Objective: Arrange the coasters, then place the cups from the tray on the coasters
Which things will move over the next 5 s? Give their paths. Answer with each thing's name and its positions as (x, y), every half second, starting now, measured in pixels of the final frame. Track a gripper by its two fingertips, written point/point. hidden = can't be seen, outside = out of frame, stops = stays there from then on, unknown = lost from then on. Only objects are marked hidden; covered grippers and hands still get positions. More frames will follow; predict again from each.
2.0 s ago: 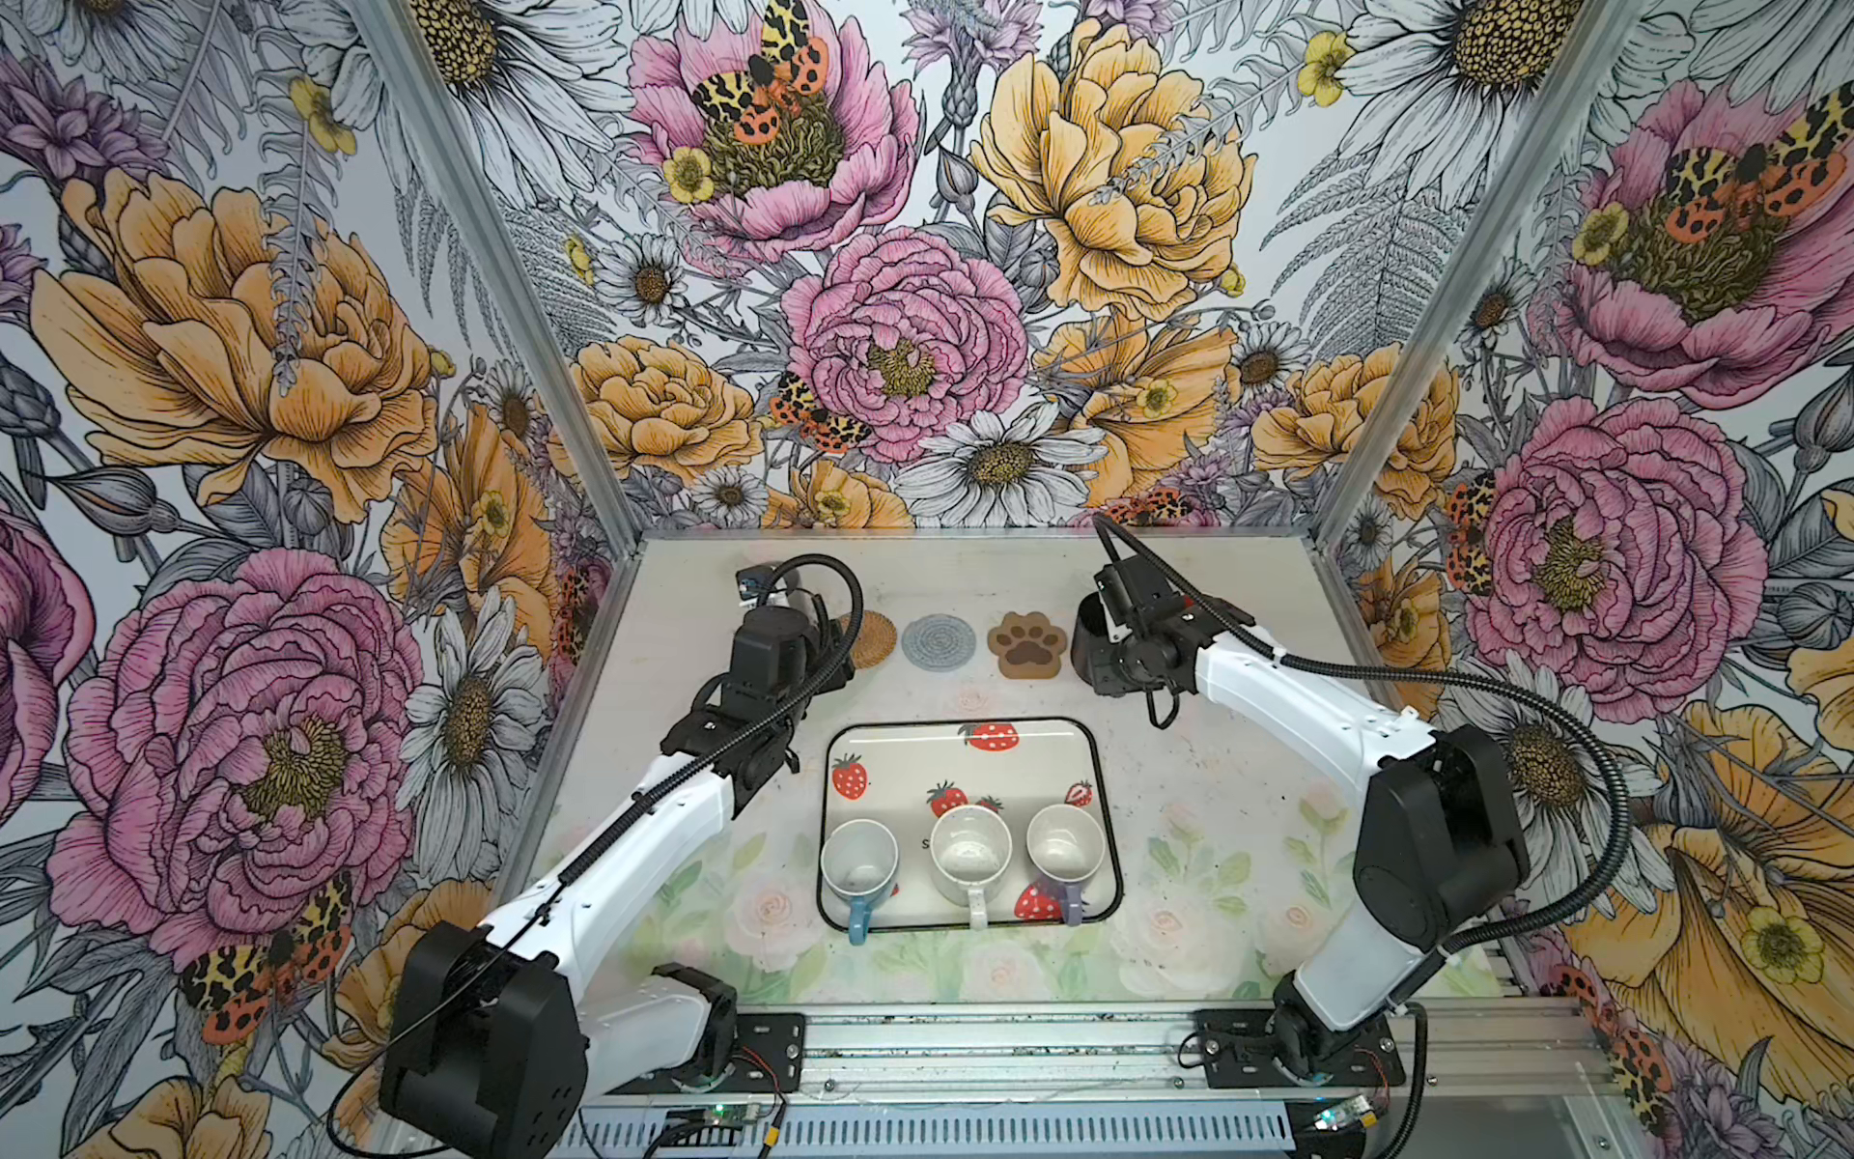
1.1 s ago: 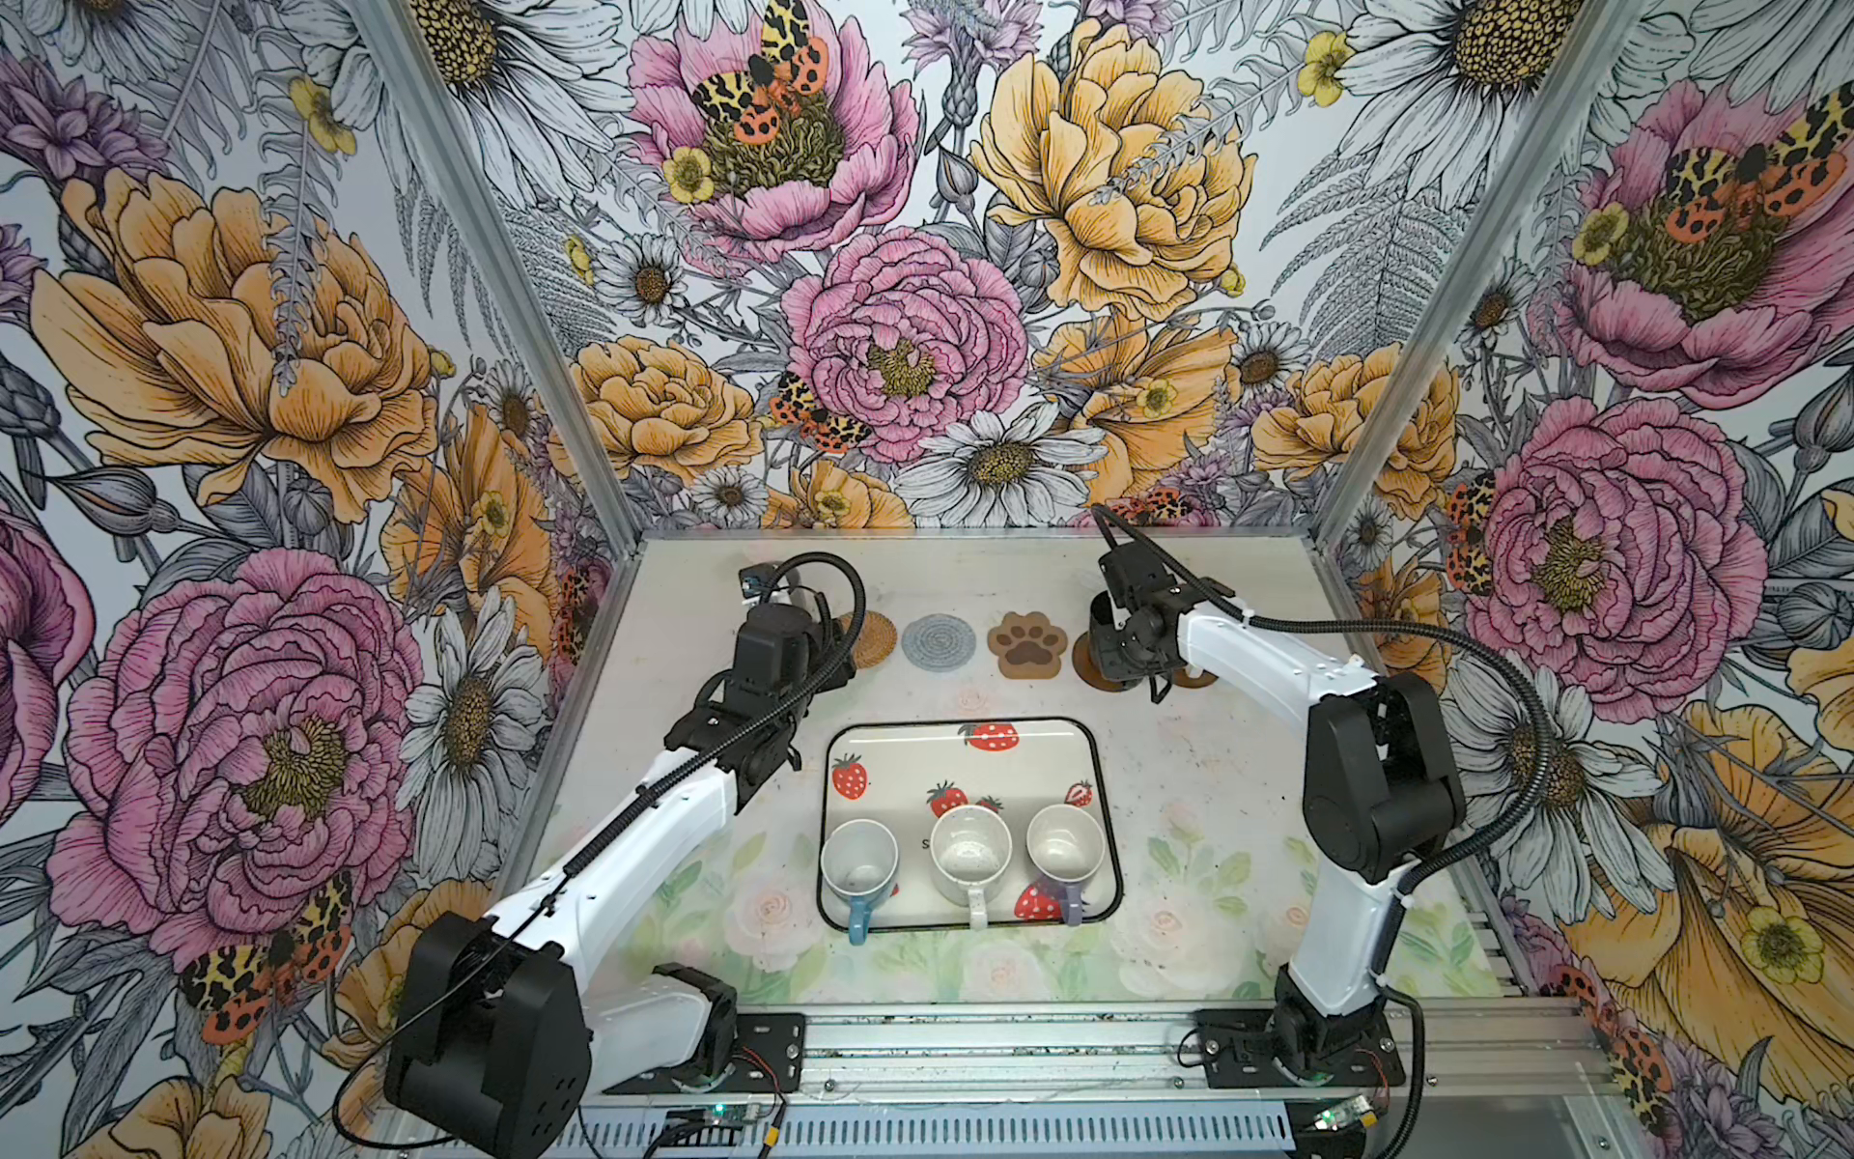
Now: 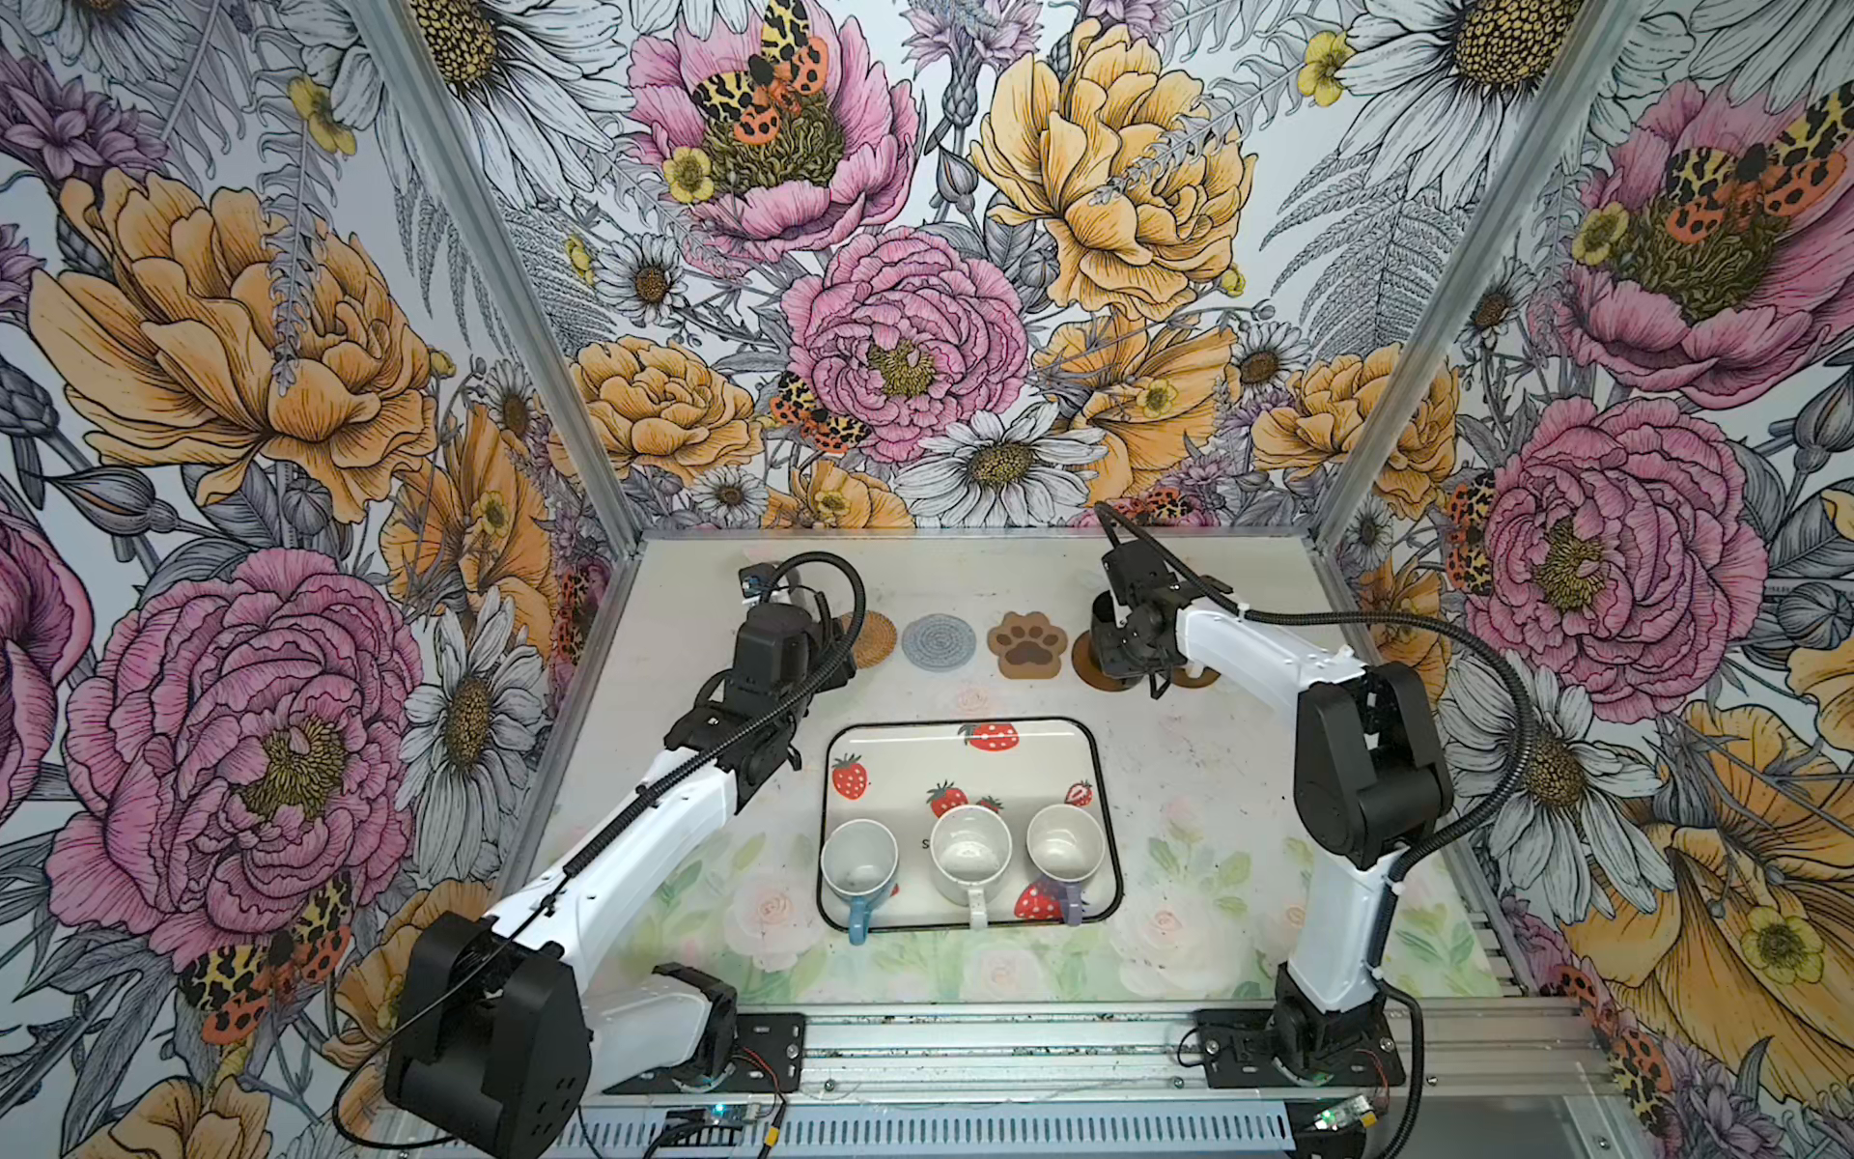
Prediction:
left gripper: (811, 637)/(843, 646) (811, 637)/(843, 646) (811, 637)/(843, 646) (811, 637)/(843, 646) (811, 637)/(843, 646) (812, 633)/(845, 642) (811, 630)/(846, 639) (790, 673)/(829, 682) (769, 747)/(813, 755) (791, 800)/(837, 808) (829, 843)/(875, 852)
right gripper: (1115, 652)/(1127, 649) (1115, 652)/(1127, 649) (1115, 652)/(1127, 649) (1112, 654)/(1132, 649) (1112, 653)/(1141, 648) (1099, 637)/(1131, 630) (1049, 598)/(1081, 589) (999, 591)/(1031, 582) (991, 593)/(1023, 584) (1008, 600)/(1040, 591) (1008, 600)/(1040, 591)

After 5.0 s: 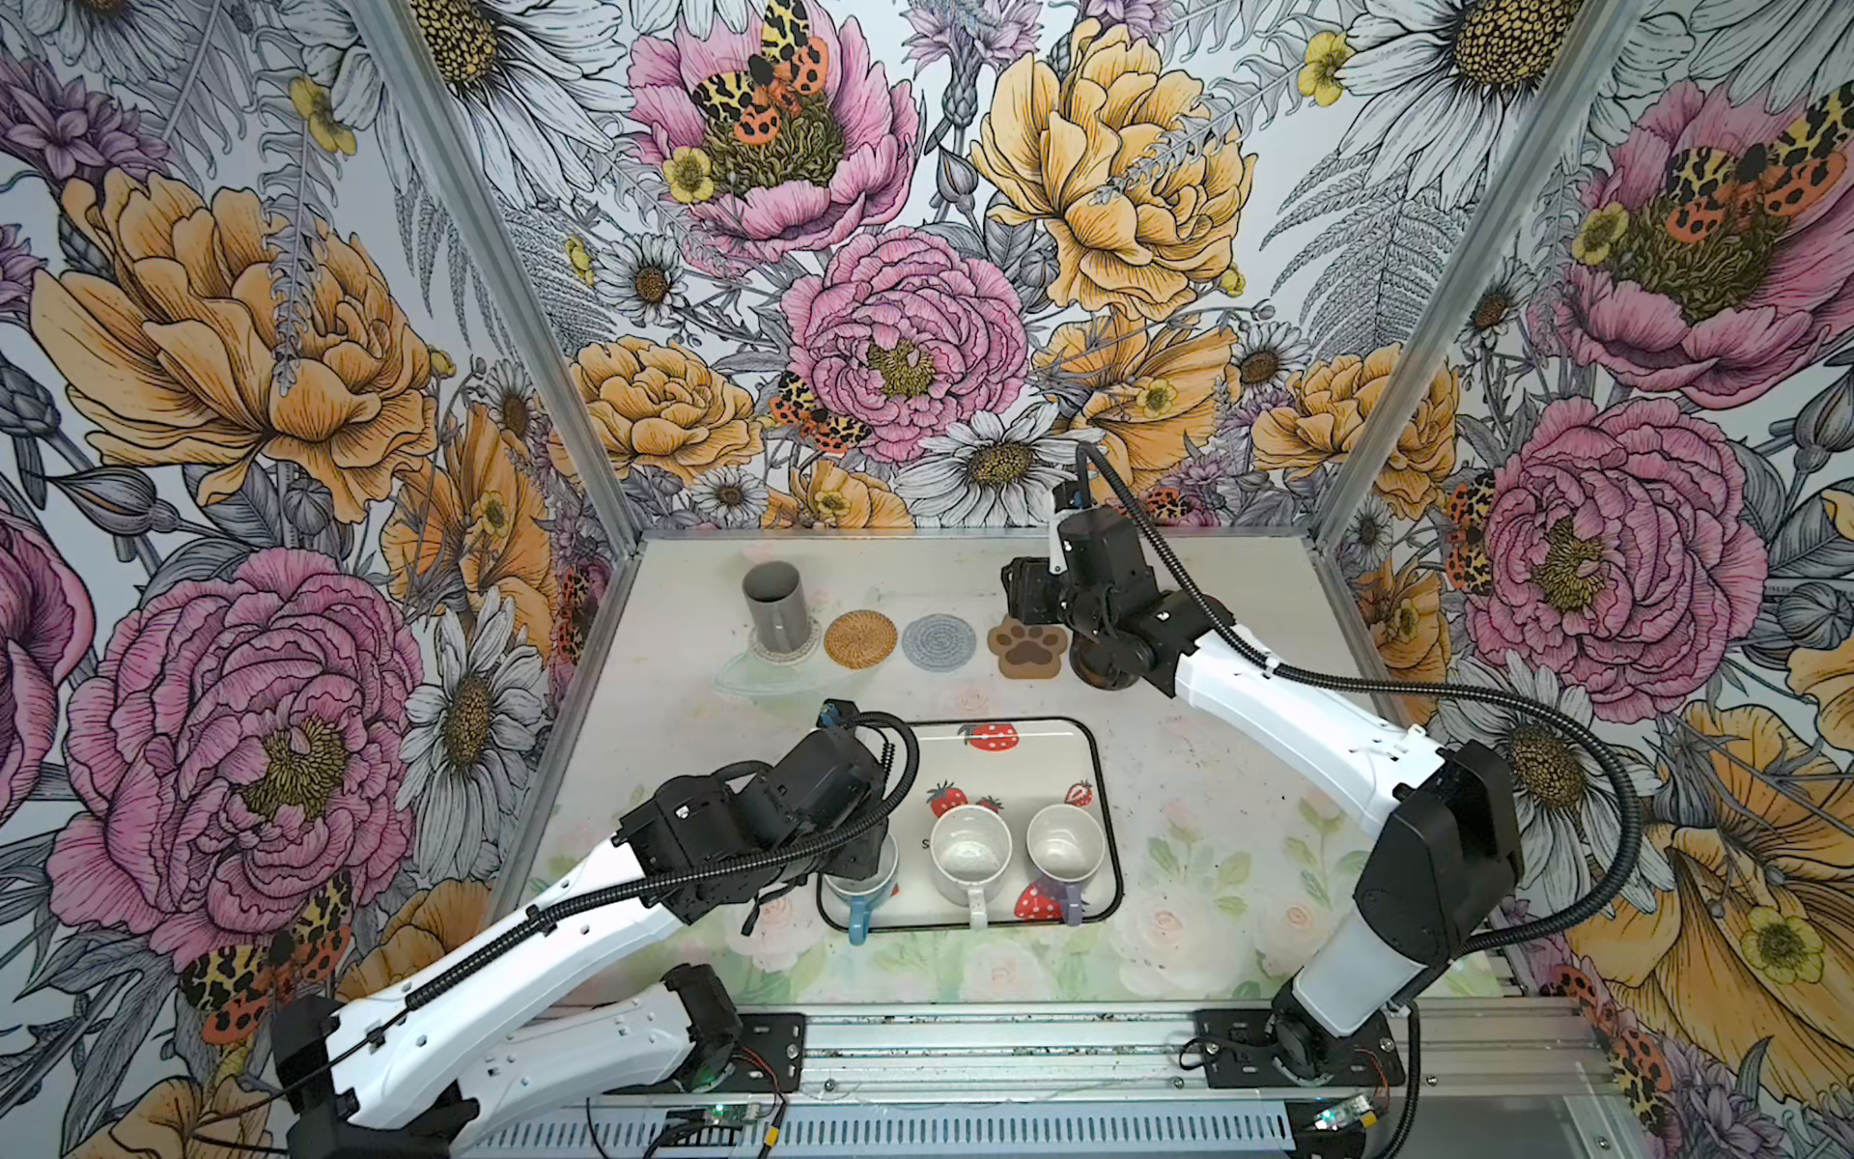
blue mug with white inside: (860, 866) hidden hidden hidden (860, 866) (862, 861) (868, 835) (876, 798) hidden hidden (857, 600)
left gripper: (829, 843)/(875, 852) (836, 866)/(880, 875) (840, 888)/(882, 897) (844, 901)/(884, 910) (850, 904)/(879, 911) (858, 905)/(873, 909) (862, 881)/(874, 884) (866, 842)/(877, 845) (861, 745)/(873, 748) (857, 660)/(869, 663) (857, 614)/(869, 617)
right gripper: (1008, 600)/(1040, 591) (1008, 600)/(1040, 591) (1008, 600)/(1040, 591) (1008, 600)/(1040, 591) (1008, 600)/(1040, 591) (1008, 600)/(1040, 591) (1013, 599)/(1045, 590) (1021, 597)/(1053, 589) (1026, 600)/(1058, 592) (1034, 604)/(1066, 596) (1048, 608)/(1080, 600)

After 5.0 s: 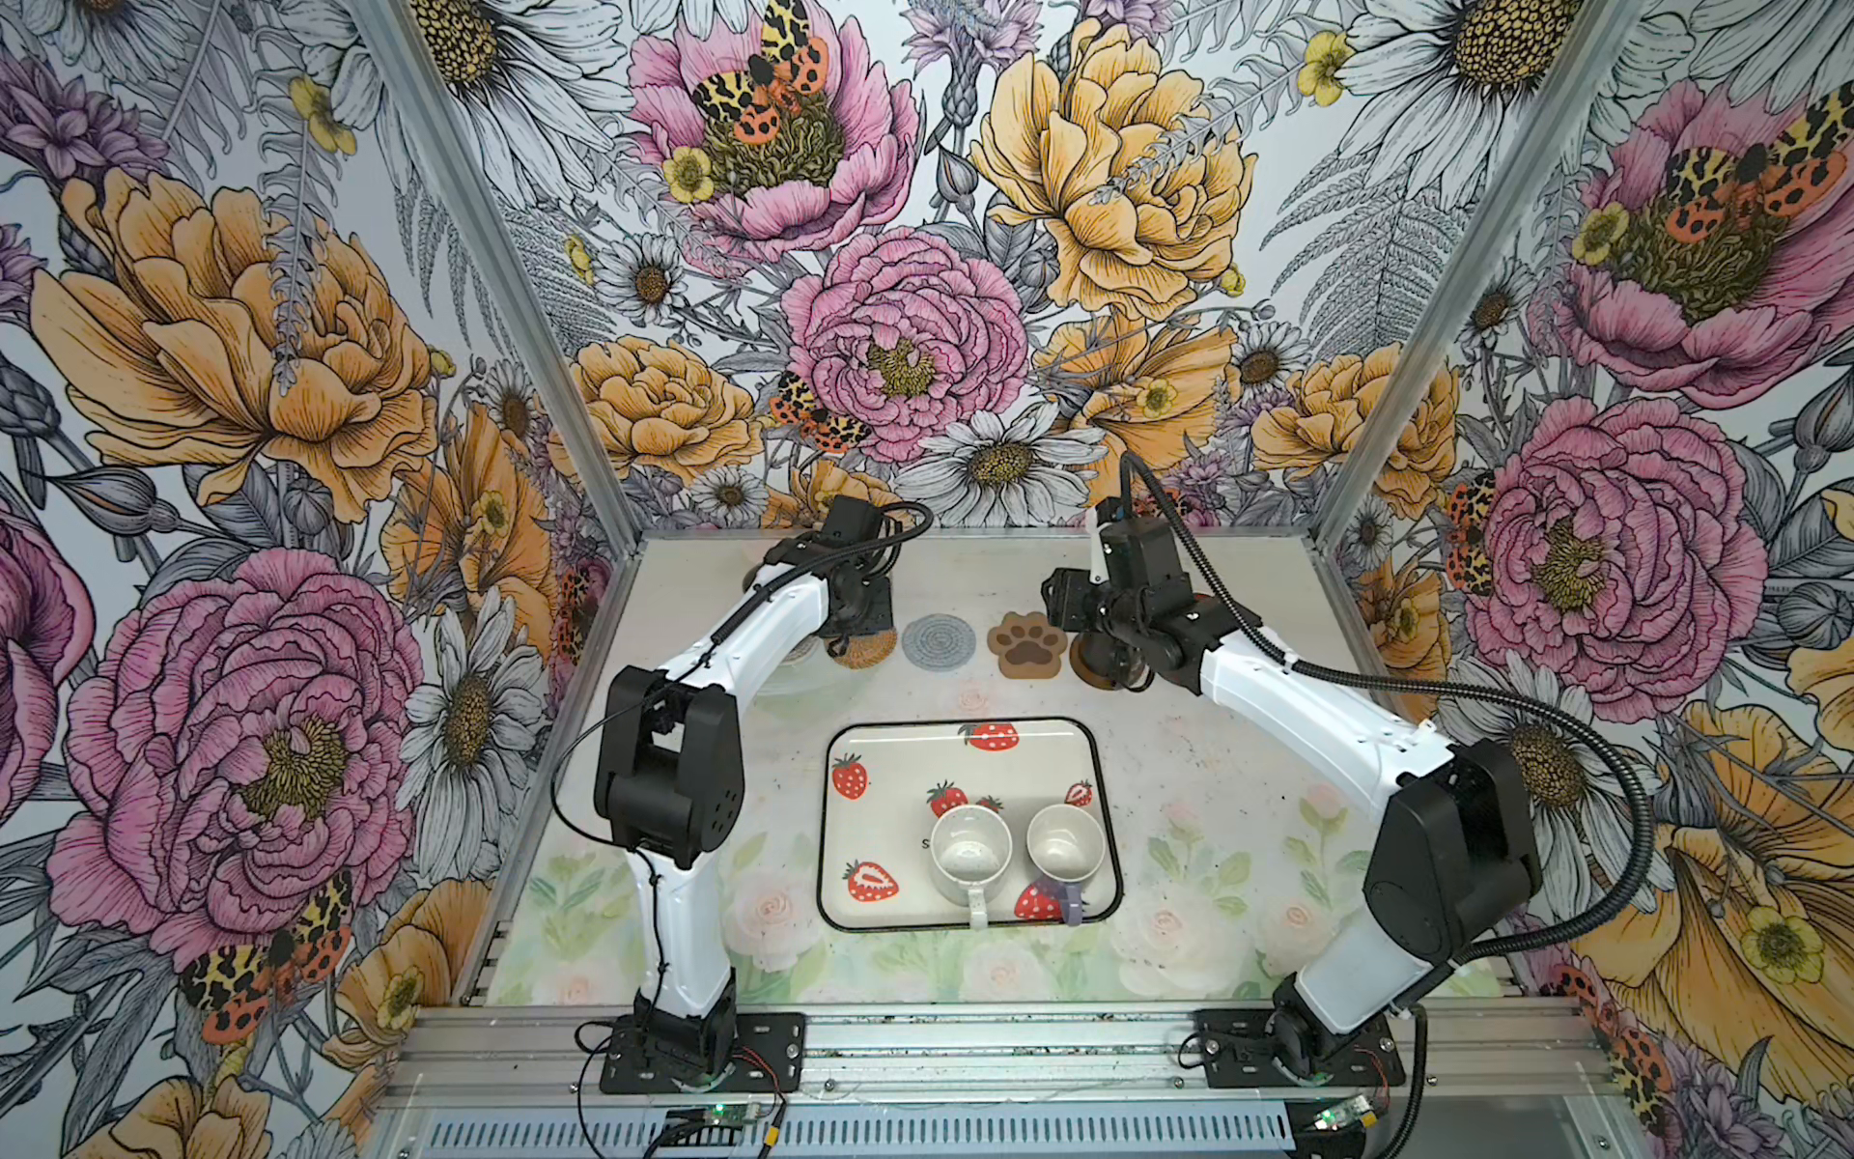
left gripper: (857, 611)/(869, 614) (855, 616)/(867, 619) (856, 621)/(867, 624) (857, 629)/(869, 632) (855, 629)/(873, 632) (850, 628)/(878, 632) (844, 626)/(878, 632) (851, 632)/(886, 641) (846, 639)/(881, 648) (828, 643)/(863, 652) (825, 644)/(860, 653)
right gripper: (1049, 608)/(1081, 600) (1059, 603)/(1091, 595) (1060, 603)/(1092, 594) (1060, 603)/(1092, 594) (1060, 603)/(1092, 594) (1060, 603)/(1092, 594) (1060, 603)/(1092, 594) (1049, 607)/(1081, 599) (1045, 641)/(1078, 632) (1059, 715)/(1094, 703) (1056, 799)/(1094, 788)

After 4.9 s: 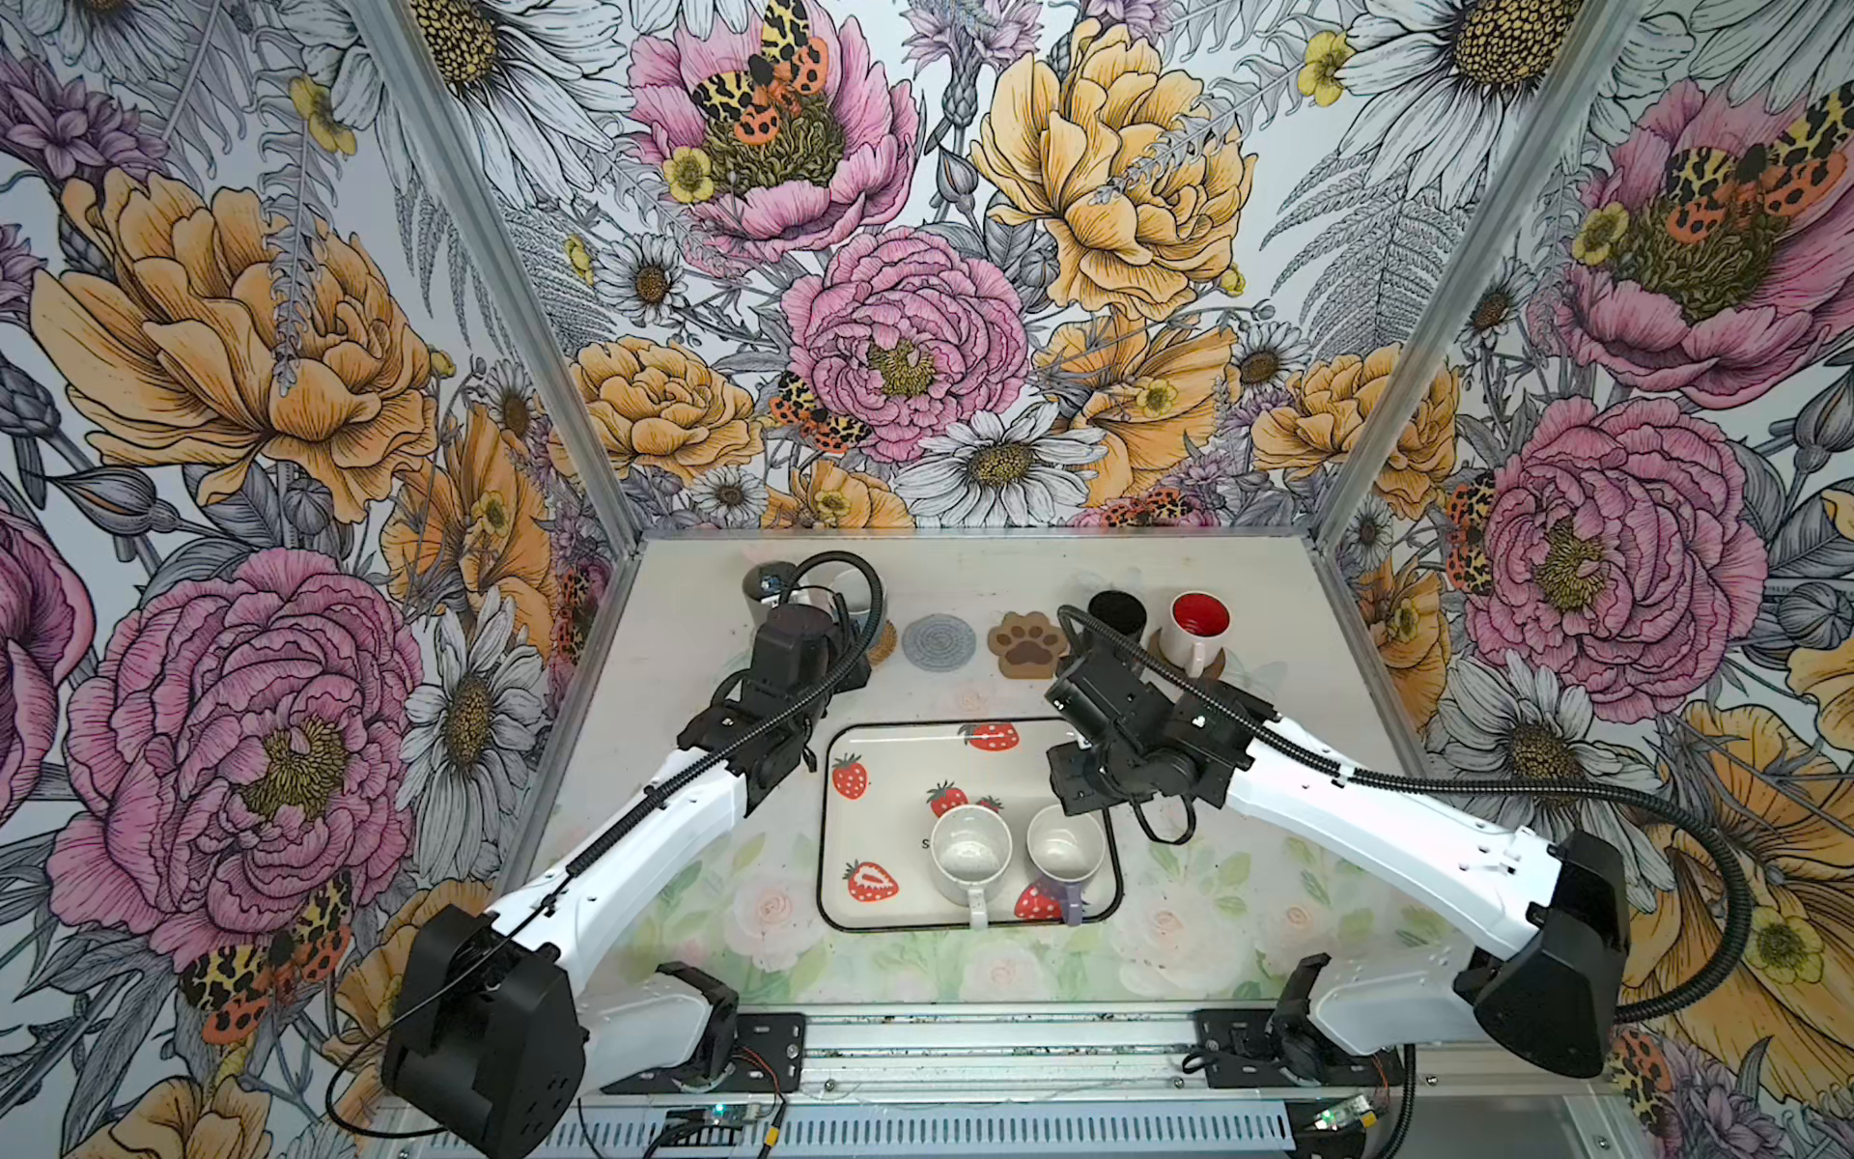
right gripper: (1054, 791)/(1092, 779) (1063, 832)/(1101, 820) (1054, 866)/(1094, 857) (1048, 886)/(1088, 877) (1043, 895)/(1084, 887) (1046, 895)/(1086, 887) (1050, 895)/(1083, 887) (1055, 895)/(1079, 889) (1059, 894)/(1074, 890) (1060, 890)/(1072, 887) (1058, 877)/(1070, 874)

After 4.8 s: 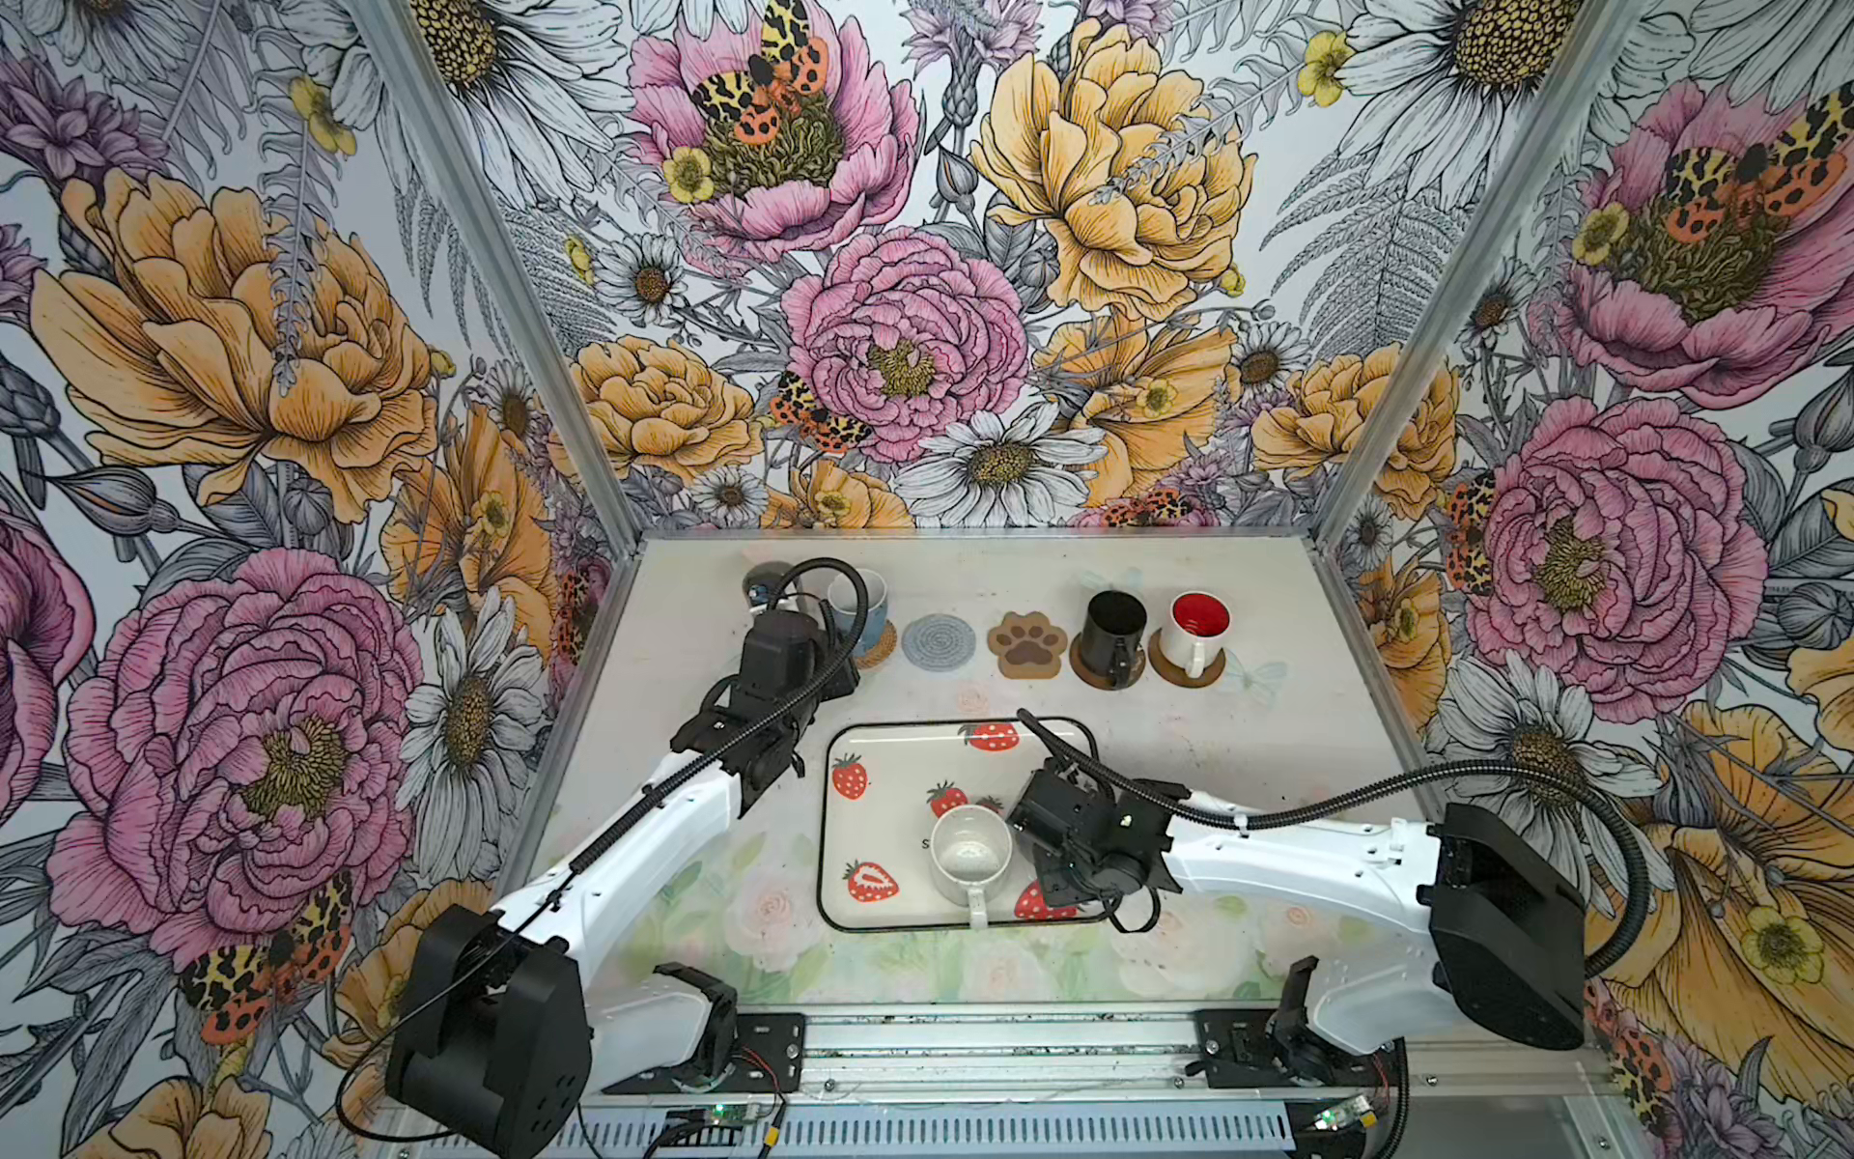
purple mug with white inside: (1060, 843) (1055, 821) (1048, 766) (1043, 698) (1037, 659) (1040, 635) (1040, 623) stops
right gripper: (1060, 887)/(1072, 884) (1055, 865)/(1067, 862) (1048, 810)/(1059, 807) (1043, 741)/(1055, 738) (1037, 700)/(1049, 697) (1037, 672)/(1049, 669) (1037, 652)/(1049, 649) stops

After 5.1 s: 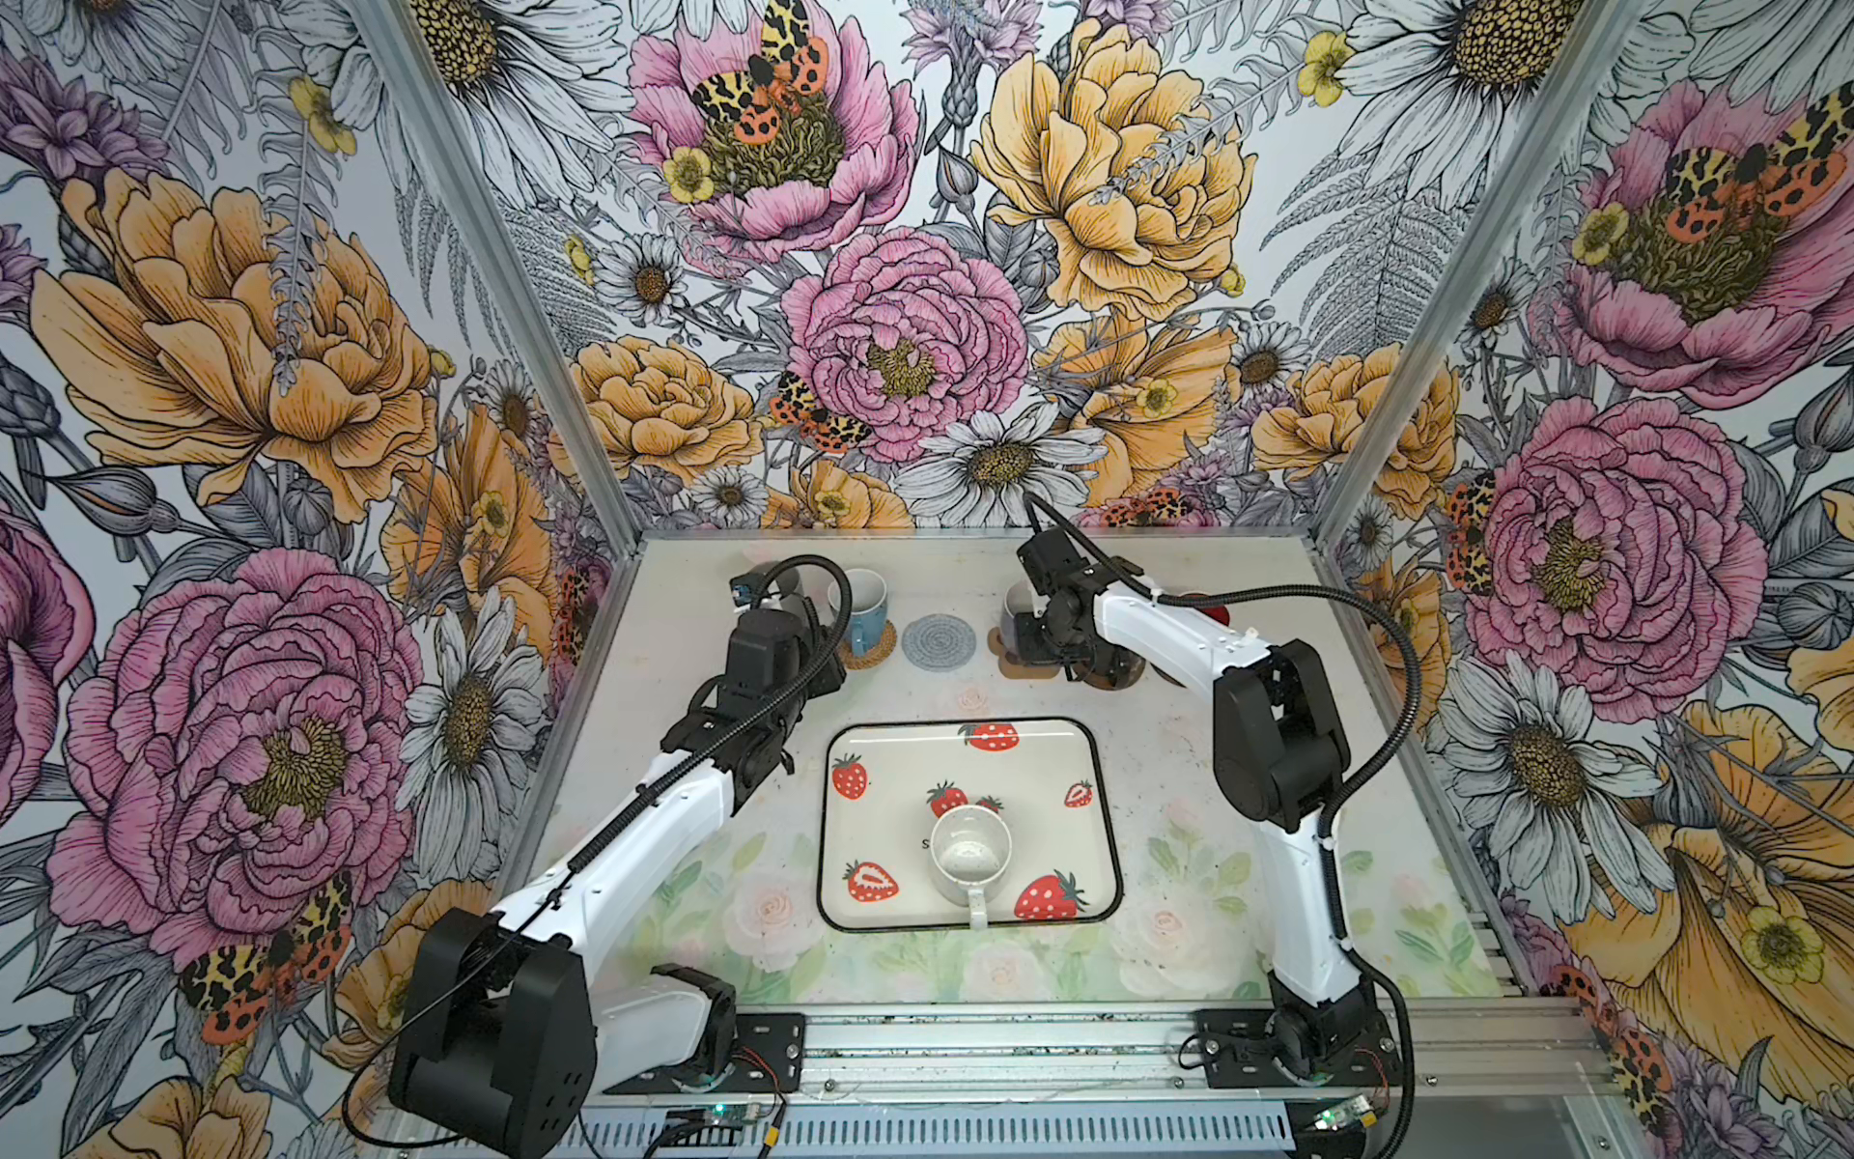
left gripper: (805, 649)/(840, 658) (805, 649)/(840, 658) (805, 649)/(840, 658) (805, 649)/(840, 658) (805, 649)/(840, 658) (805, 649)/(840, 658) (813, 647)/(847, 656) (840, 639)/(875, 650) (907, 655)/(941, 669) (966, 761)/(999, 783) (978, 870)/(1010, 895)
right gripper: (1028, 643)/(1040, 640) (1028, 645)/(1040, 642) (1028, 646)/(1040, 643) (1028, 648)/(1040, 645) (1025, 649)/(1043, 646) (1020, 649)/(1049, 643) (1026, 645)/(1057, 639) (1037, 619)/(1069, 611) (1063, 608)/(1095, 599) (1079, 608)/(1111, 600) (1088, 606)/(1120, 597)

